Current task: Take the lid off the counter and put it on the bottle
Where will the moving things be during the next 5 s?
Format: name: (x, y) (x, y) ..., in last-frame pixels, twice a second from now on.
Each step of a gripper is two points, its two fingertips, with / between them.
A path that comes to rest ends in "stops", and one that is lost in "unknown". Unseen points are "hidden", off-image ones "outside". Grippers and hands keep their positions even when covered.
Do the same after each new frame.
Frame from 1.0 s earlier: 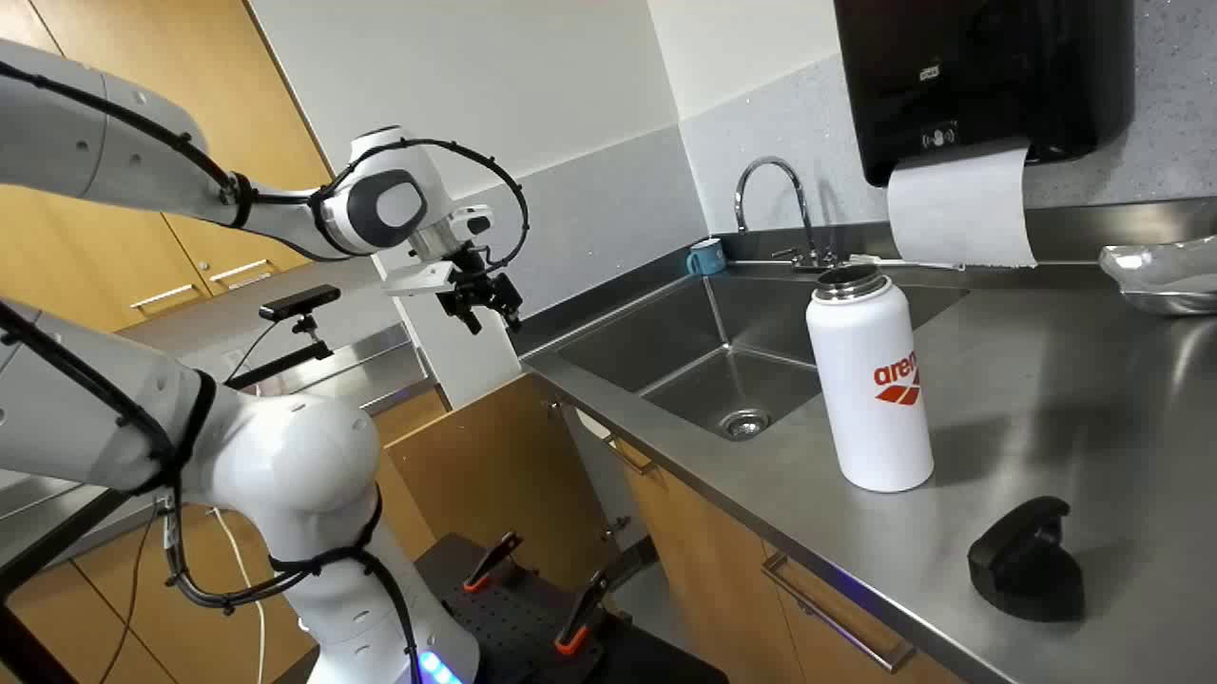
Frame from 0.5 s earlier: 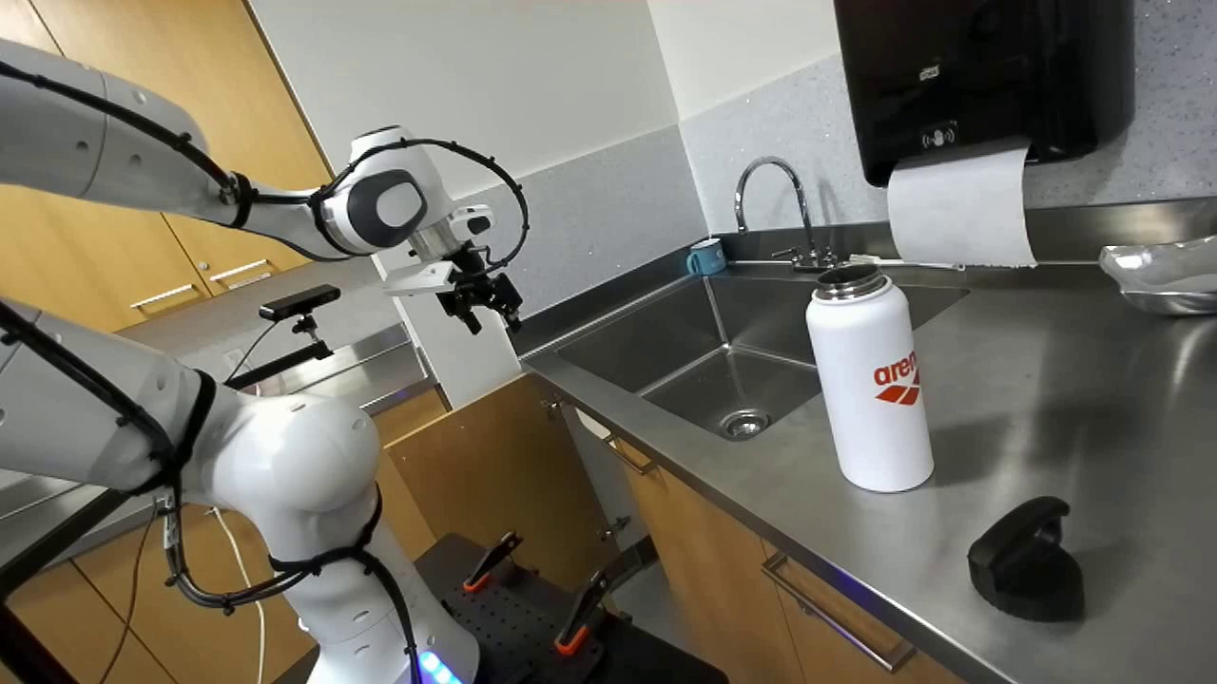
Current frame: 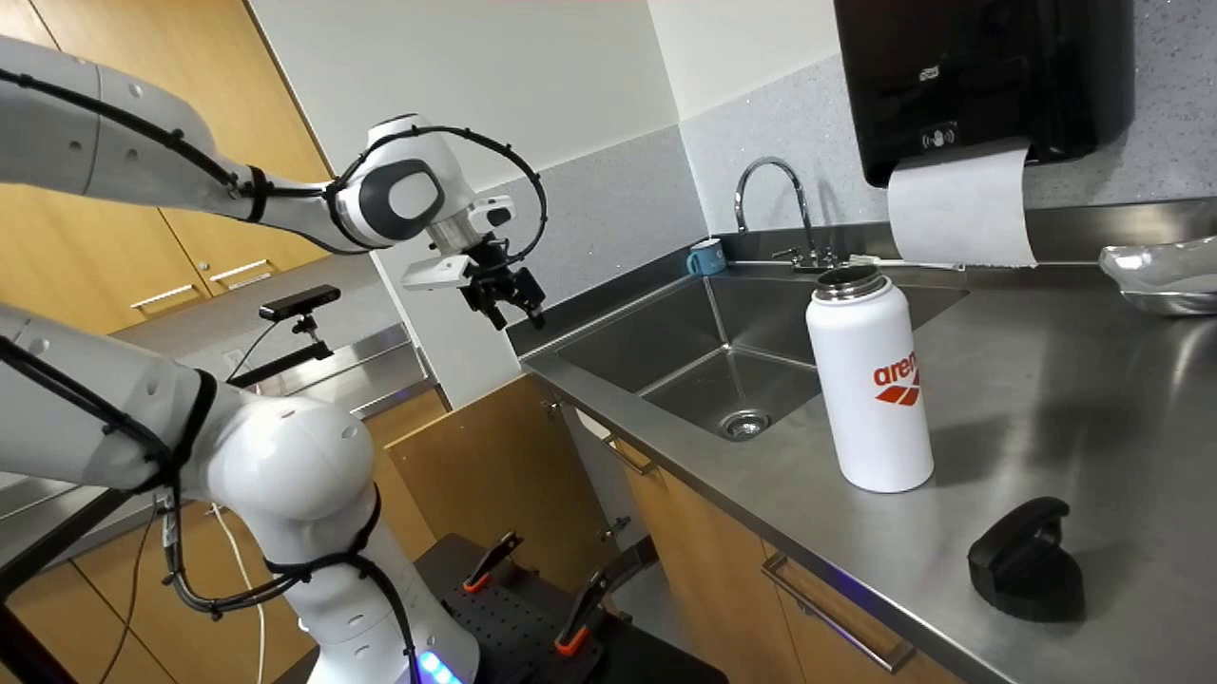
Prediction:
black bottle lid: (1025, 560) (1025, 560) (1025, 560) (1025, 560) (1025, 560) (1021, 557) (1018, 555) (1017, 553) (1017, 553) (1032, 555) (1065, 560)
gripper: (540, 325)/(503, 326) (587, 342)/(553, 339) (631, 377)/(603, 363) (695, 417)/(665, 383) (698, 416)/(667, 382) (835, 443)/(772, 403) (1020, 511)/(900, 463) (1055, 520)/(937, 468) (1113, 535)/(982, 486) (1109, 564)/(1025, 531) (1100, 551)/(1072, 540)

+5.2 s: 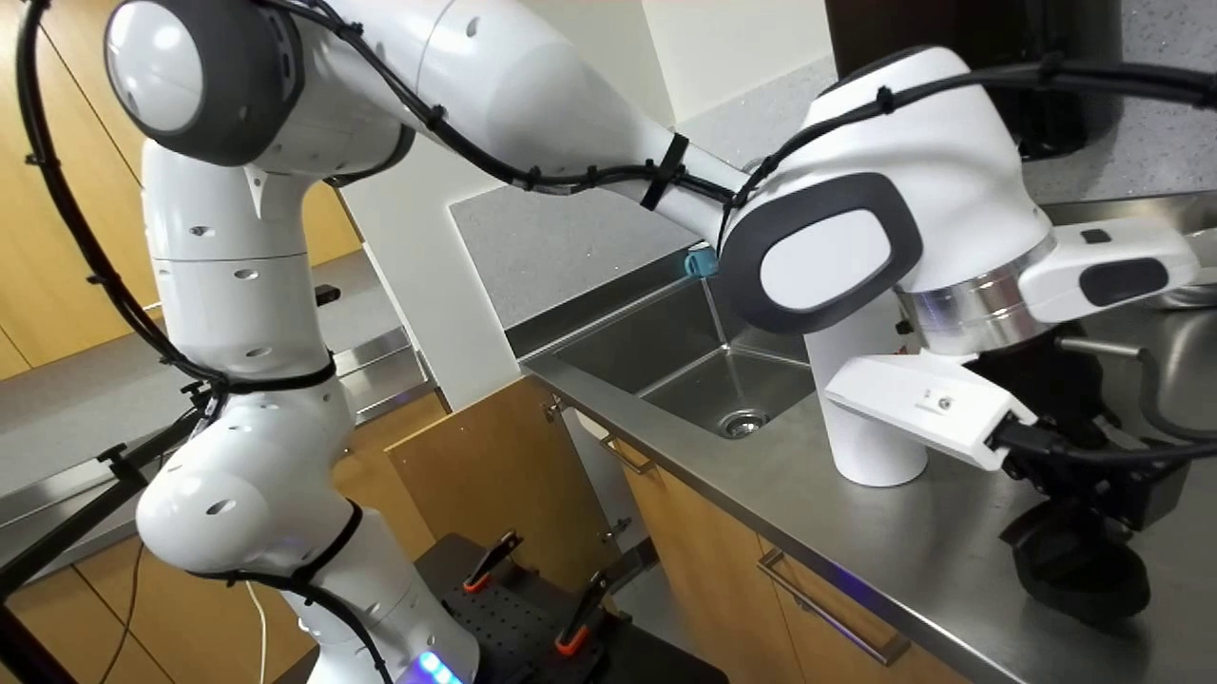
black bottle lid: (1078, 562) (1054, 452) (1027, 276) (921, 242) (828, 217) (825, 246) (831, 254) stops
gripper: (1121, 547)/(1093, 535) (1107, 448)/(1083, 438) (1085, 256)/(1060, 253) (931, 167)/(916, 167) (860, 199)/(849, 198) (855, 233)/(844, 232) (862, 240)/(851, 238) (864, 237)/(853, 236) (876, 251)/(844, 247) (884, 214)/(827, 211) (869, 128)/(810, 140)

